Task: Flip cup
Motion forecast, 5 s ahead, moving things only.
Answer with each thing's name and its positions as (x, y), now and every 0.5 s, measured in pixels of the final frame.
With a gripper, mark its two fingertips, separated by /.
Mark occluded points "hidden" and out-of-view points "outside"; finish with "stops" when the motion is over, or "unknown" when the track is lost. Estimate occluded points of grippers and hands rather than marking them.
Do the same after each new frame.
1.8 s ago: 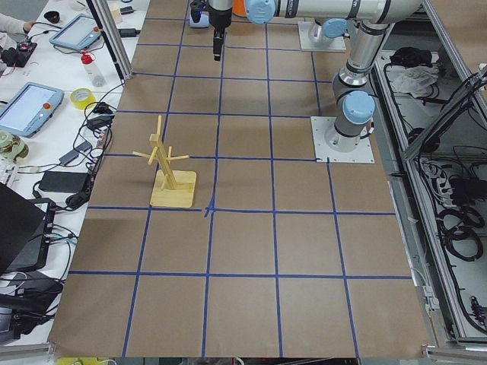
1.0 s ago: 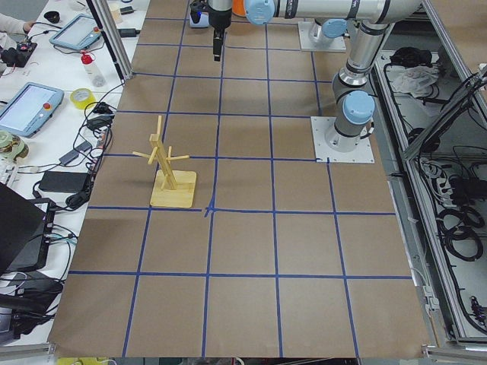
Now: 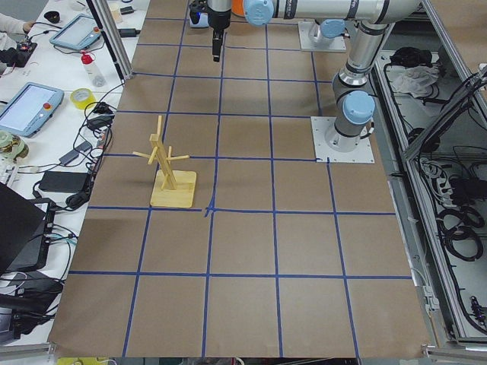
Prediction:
light blue cup: (199, 21) (199, 21) (199, 21) (199, 21) (200, 22) (200, 27) (200, 42) (199, 60) (204, 70) (211, 78) (216, 82)
robot's right gripper: outside (204, 1)/outside (199, 20)/(200, 11) (198, 28)/(199, 19) (198, 28)/(199, 20) (202, 36)/(199, 28) (206, 52)/(198, 44) (208, 68)/(195, 62) (215, 82)/(200, 78) (222, 86)/(208, 84) (225, 86)/(208, 84)

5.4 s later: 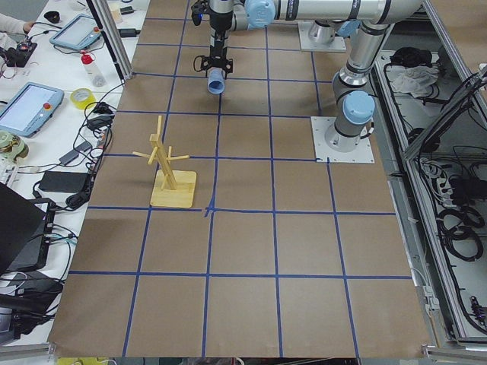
robot's left gripper: (218, 64)/(220, 48) (219, 61)/(221, 45) (222, 54)/(222, 35) (218, 62)/(216, 41) (215, 80)/(213, 60) (214, 83)/(212, 63) (217, 84)/(214, 65) (218, 86)/(215, 68) (215, 79)/(213, 68) (212, 72)/(211, 71) (200, 58)/(200, 57)
robot's right gripper: (225, 80)/(208, 78) (228, 48)/(210, 44) (230, 1)/outside outside outside stops

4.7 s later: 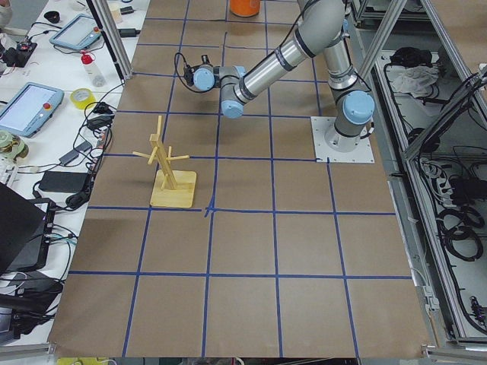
light blue cup: hidden hidden (189, 74) (185, 91) (181, 111) (180, 120) stops
robot's left gripper: (210, 70)/(209, 68) (195, 56)/(194, 55) (188, 71)/(187, 70) (185, 92)/(185, 91) (184, 107)/(184, 106) (182, 114)/(182, 113) (184, 116)/(184, 115) (180, 116)/(184, 108) (186, 96)/(190, 81) (207, 62)/(209, 47) (216, 51)/(218, 36)

